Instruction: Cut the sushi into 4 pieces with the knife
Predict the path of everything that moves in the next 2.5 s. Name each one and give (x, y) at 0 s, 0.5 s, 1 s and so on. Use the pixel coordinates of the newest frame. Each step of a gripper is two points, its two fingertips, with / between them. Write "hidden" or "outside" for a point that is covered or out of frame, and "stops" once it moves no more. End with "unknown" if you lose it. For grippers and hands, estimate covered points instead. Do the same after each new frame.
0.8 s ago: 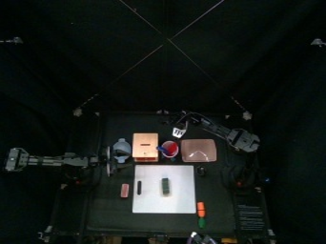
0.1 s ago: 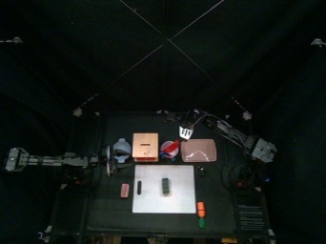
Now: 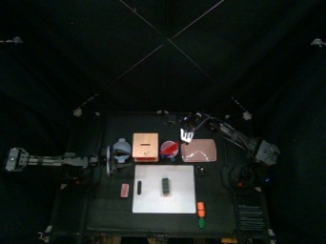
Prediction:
red plastic knife: (172, 148) (168, 155) (163, 161) (161, 164) stops
robot's left gripper: (129, 155)/(129, 166) (129, 155)/(129, 167) (131, 157)/(130, 169) (141, 161)/(141, 173) (147, 161)/(147, 172) (147, 162)/(147, 170)
robot's right gripper: (179, 143)/(179, 143) (177, 153)/(177, 153) (174, 162)/(174, 161) (173, 166)/(173, 166) stops

